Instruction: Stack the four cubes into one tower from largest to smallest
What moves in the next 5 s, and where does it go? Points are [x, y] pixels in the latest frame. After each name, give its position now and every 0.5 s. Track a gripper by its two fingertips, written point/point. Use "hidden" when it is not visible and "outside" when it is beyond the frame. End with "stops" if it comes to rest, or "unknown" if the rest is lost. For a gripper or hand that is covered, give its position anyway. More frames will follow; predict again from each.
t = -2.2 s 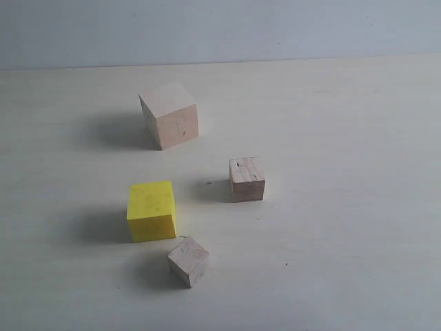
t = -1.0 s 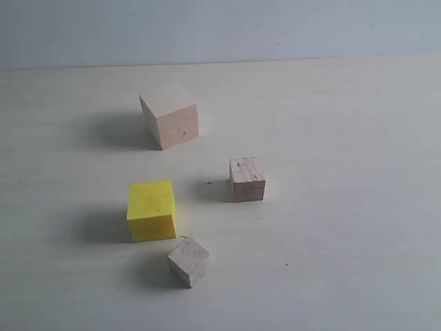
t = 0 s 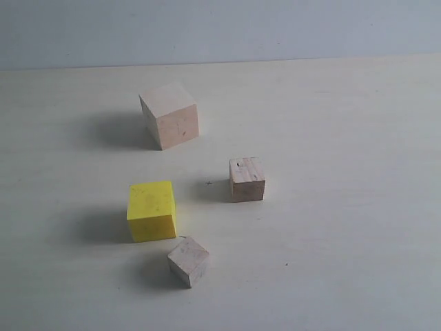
robot's left gripper: outside outside [36, 119]/[36, 120] [41, 124]/[41, 124] [65, 138]/[65, 138] [61, 144]/[61, 144] [57, 144]/[58, 144] [55, 145]/[56, 145] stops
robot's right gripper: outside [427, 23]/[427, 23] [324, 135]/[325, 135] [281, 141]/[281, 141] [250, 55]/[250, 55] [170, 46]/[170, 46] [150, 75]/[150, 75] [132, 67]/[132, 67] [143, 68]/[143, 68] [146, 73]/[147, 73] [153, 86]/[153, 86]

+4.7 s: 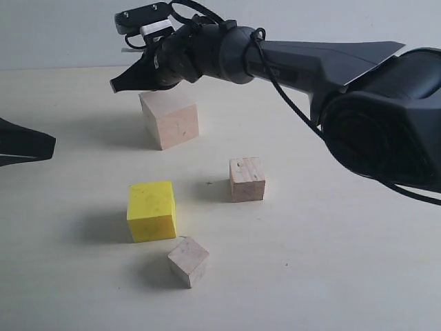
large wooden cube: [169, 116] [175, 121] [178, 146] [177, 148] [177, 148] [178, 147] [185, 142] [191, 137] [187, 141] [185, 145] [185, 145]
robot's right gripper: [148, 80]/[148, 80] [162, 90]/[163, 90] [191, 112]/[191, 112] [169, 82]/[169, 82] [126, 126]/[126, 126] [157, 150]/[157, 150] [170, 128]/[171, 128] [201, 77]/[201, 77] [186, 98]/[186, 98] [174, 110]/[174, 110] [179, 77]/[179, 77]

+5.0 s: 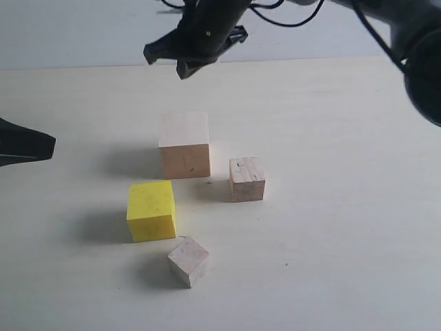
yellow cube: [152, 211] [152, 211] [152, 211] [152, 211] [152, 211] [152, 211] [151, 214] [148, 192] [150, 111] [171, 94] [179, 96]
robot's left gripper: [54, 147]/[54, 148] [52, 141]/[52, 141] [61, 138]/[61, 138] [116, 165]/[125, 195] [129, 161]/[137, 218] [144, 170]/[150, 224] [148, 187]/[151, 227] [139, 195]/[137, 239] [149, 72]/[149, 120] [175, 68]/[173, 107] [176, 77]/[179, 110]
robot's right gripper: [179, 77]/[179, 77] [193, 15]/[194, 15] [270, 46]/[270, 46] [323, 77]/[323, 77] [355, 82]/[355, 82] [365, 88]/[365, 88] [365, 88]/[365, 88] [365, 88]/[366, 88] [366, 88]/[366, 88] [372, 113]/[372, 112] [374, 119]/[374, 119]

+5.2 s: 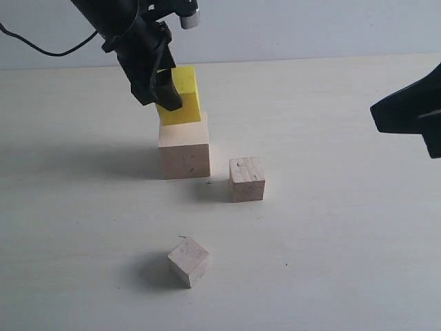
yellow cube: [178, 95] [179, 101] [181, 110] [182, 110] [181, 114] stops
robot's left gripper: [174, 75]/[177, 108] [175, 80]/[178, 113] [176, 88]/[179, 120] [177, 88]/[180, 121] [176, 94]/[179, 126] [176, 94]/[179, 126] [177, 92]/[179, 124] [178, 92]/[181, 124] [178, 90]/[182, 126] [177, 78]/[183, 120] [173, 20]/[181, 62]

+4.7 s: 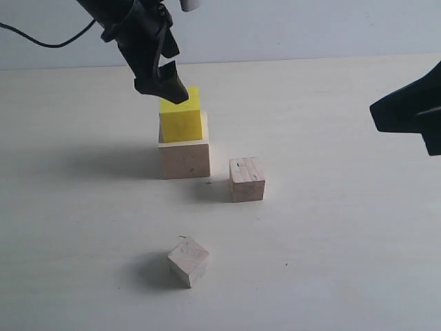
robot's left gripper: [176, 56]/[183, 101] [171, 15]/[177, 37] outside outside [12, 74]/[12, 74] outside outside stops
robot's right gripper: [374, 119]/[374, 118] [373, 117]/[373, 116] [358, 109]/[358, 109] [334, 109]/[335, 109] [267, 155]/[267, 155] [239, 171]/[241, 171] [209, 178]/[252, 169] [222, 168]/[266, 160] [219, 169]/[264, 163] [221, 171]/[265, 167] [225, 172]/[269, 167]

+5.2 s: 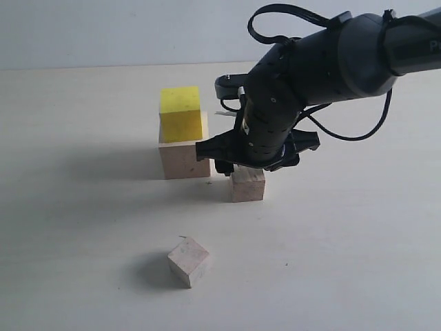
medium wooden cube: [247, 179] [256, 179] [267, 179] [279, 104] [232, 67] [197, 64] [185, 65] [178, 66] [170, 64] [162, 61] [158, 59]
robot's right gripper: [225, 173]/[268, 168] [226, 181]/[269, 176] [239, 182]/[273, 176] [261, 84]/[301, 80] [205, 51]/[248, 53] [168, 53]/[212, 55] [155, 73]/[197, 71] [150, 66]/[189, 64] [150, 65]/[189, 63] [146, 52]/[188, 47] [138, 48]/[180, 38]

